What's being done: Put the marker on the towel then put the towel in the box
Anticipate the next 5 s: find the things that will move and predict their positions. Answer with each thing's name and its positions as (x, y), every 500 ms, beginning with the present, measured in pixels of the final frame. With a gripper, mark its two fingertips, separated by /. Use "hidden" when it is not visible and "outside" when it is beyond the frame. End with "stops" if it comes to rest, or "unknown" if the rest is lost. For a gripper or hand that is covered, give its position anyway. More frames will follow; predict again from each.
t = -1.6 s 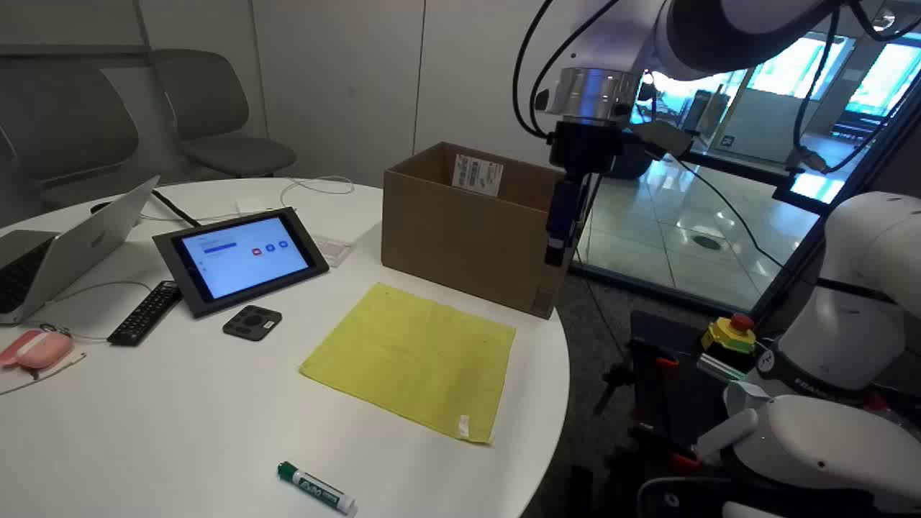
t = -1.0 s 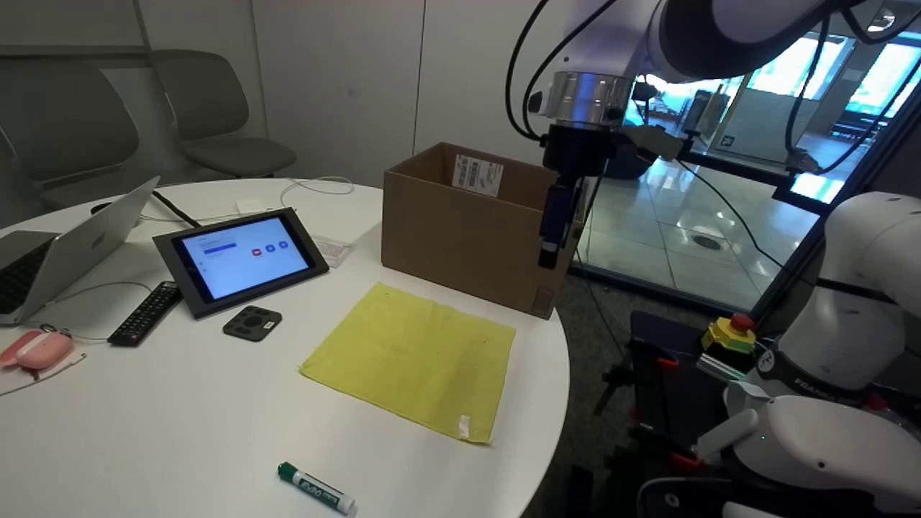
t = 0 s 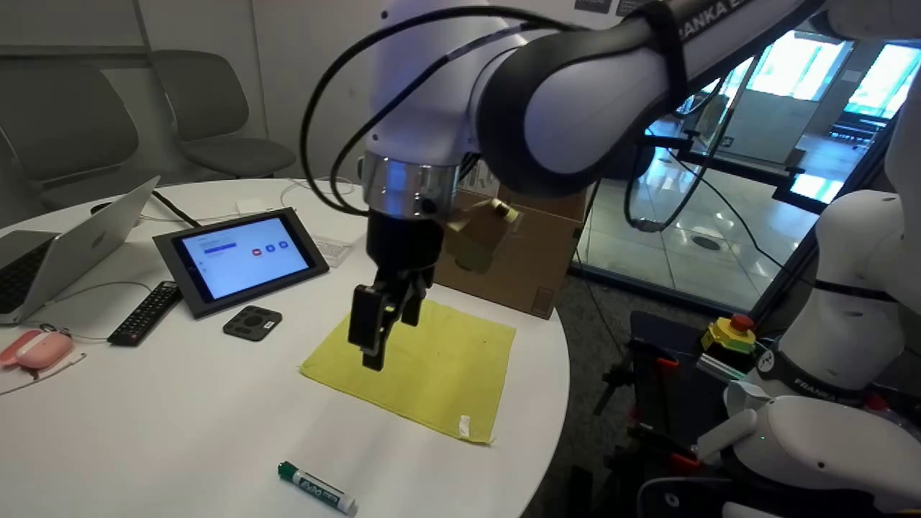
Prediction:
green and white marker: (317, 489) (317, 489) (317, 489) (317, 489) (317, 489) (318, 490) (315, 460) (311, 414) (339, 383) (384, 359) (429, 336)
gripper: (406, 324)/(373, 365) (349, 398)/(306, 457) (336, 436)/(296, 498) (337, 455)/(298, 516) (337, 461)/outside (321, 475)/(306, 500) (320, 480)/(314, 490) (306, 427)/(298, 436) (347, 346)/(340, 352) (402, 333)/(397, 338) (431, 328)/(427, 333)

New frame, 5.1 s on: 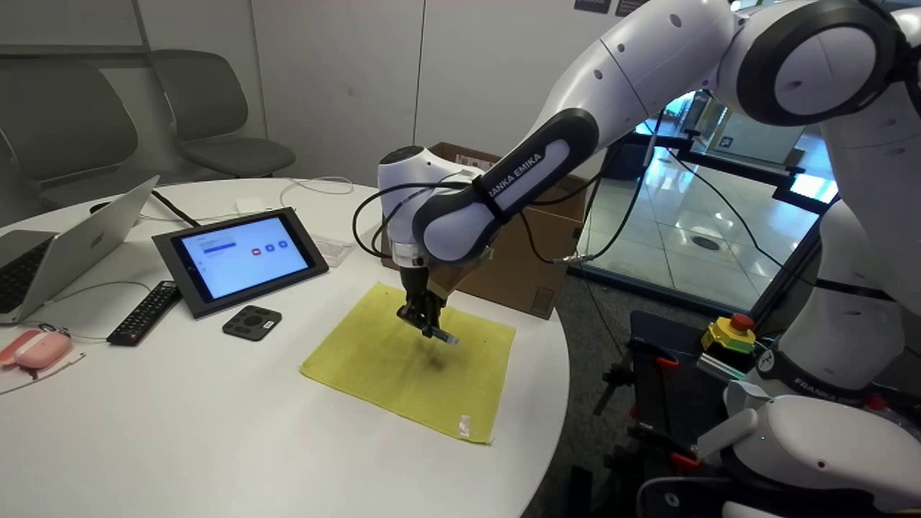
green and white marker: (435, 332) (435, 342) (434, 351) (422, 369) (411, 387) (402, 393) stops
yellow towel: (413, 361) (413, 361) (413, 362) (401, 376) (389, 393) (378, 403) stops
gripper: (433, 329)/(429, 334) (437, 346)/(433, 350) (436, 346)/(432, 351) (426, 360)/(417, 371) (424, 369)/(403, 399) (413, 365)/(386, 398) (411, 340)/(380, 368) (443, 343)/(412, 364) (459, 352)/(427, 369) (459, 348)/(427, 362) (463, 340)/(432, 353)

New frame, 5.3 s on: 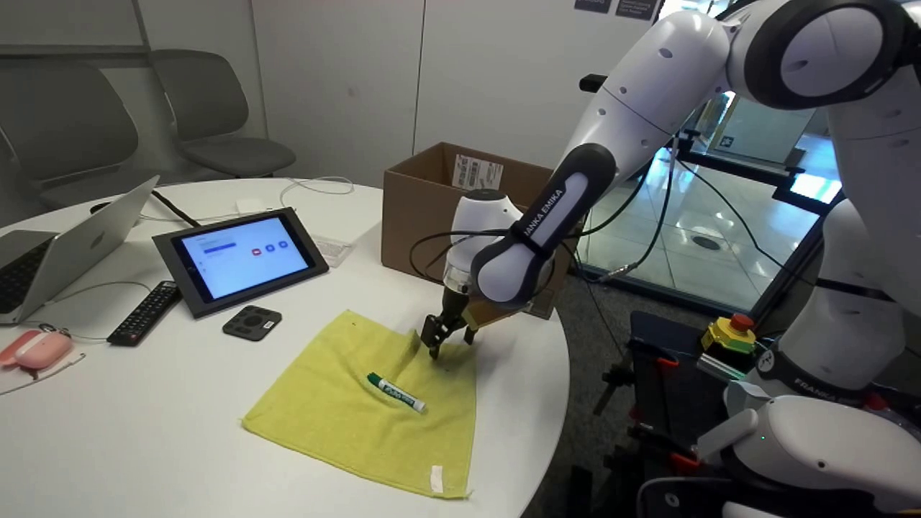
yellow towel: (371, 406) (372, 406) (373, 407) (374, 407) (374, 407) (373, 408) (370, 424) (367, 437) stops
gripper: (466, 342)/(435, 356) (465, 344)/(435, 360) (455, 356)/(439, 365) (450, 369)/(448, 371) (450, 363)/(448, 364) (432, 362)/(430, 364) (421, 411)/(420, 414) (414, 479)/(413, 484) (400, 483)/(387, 517) (369, 440)/(341, 501) (353, 371)/(313, 407)

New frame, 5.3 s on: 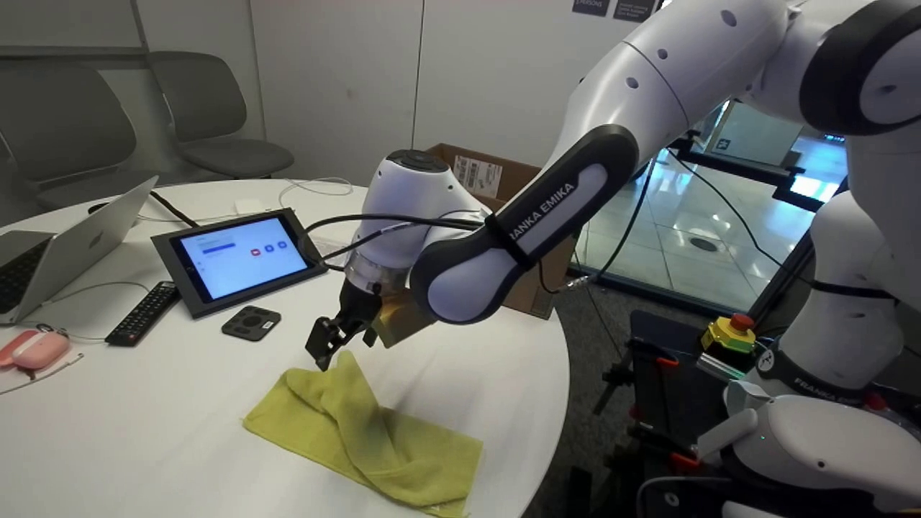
gripper: (365, 344)/(323, 368) (385, 353)/(339, 367) (394, 366)/(346, 376) (404, 367)/(357, 376) (402, 370)/(364, 378) (383, 375)/(373, 377) (371, 378)/(370, 378) (367, 371)/(352, 373) (371, 361)/(328, 366) (372, 367)/(323, 374) (362, 372)/(331, 376)

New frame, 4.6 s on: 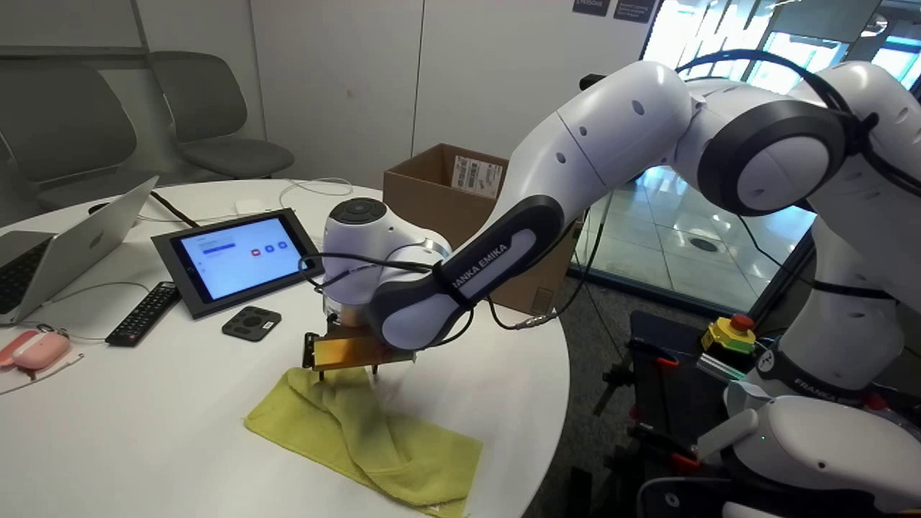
gripper: (372, 369)/(323, 376) (358, 372)/(332, 375) (339, 372)/(339, 372) (328, 374)/(327, 374) (291, 394)/(290, 394) (285, 434)/(273, 439) (270, 435)/(208, 455) (285, 447)/(214, 498) (348, 419)/(317, 470) (414, 407)/(420, 452) (459, 393)/(468, 435)

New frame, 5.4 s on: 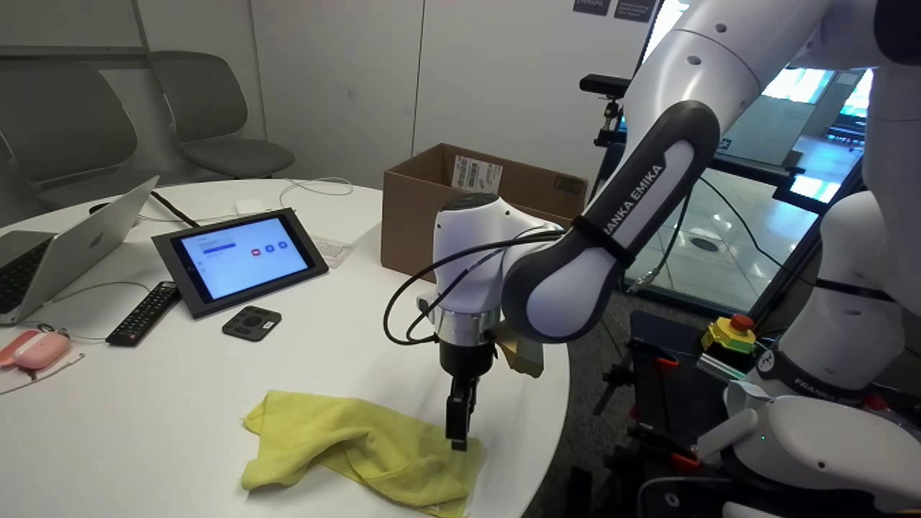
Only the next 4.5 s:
yellow towel: (363, 452) (363, 452) (363, 451) (366, 447) (383, 442) (412, 438) (417, 433) (401, 433) (387, 443) (376, 450)
gripper: (468, 403)/(460, 446) (473, 415)/(451, 454) (476, 426)/(456, 457) (466, 438)/(461, 445) (480, 431)/(479, 433) (511, 415)/(511, 416) (503, 392)/(502, 393) (440, 378)/(439, 378) (390, 415)/(388, 415) (379, 434)/(354, 442)

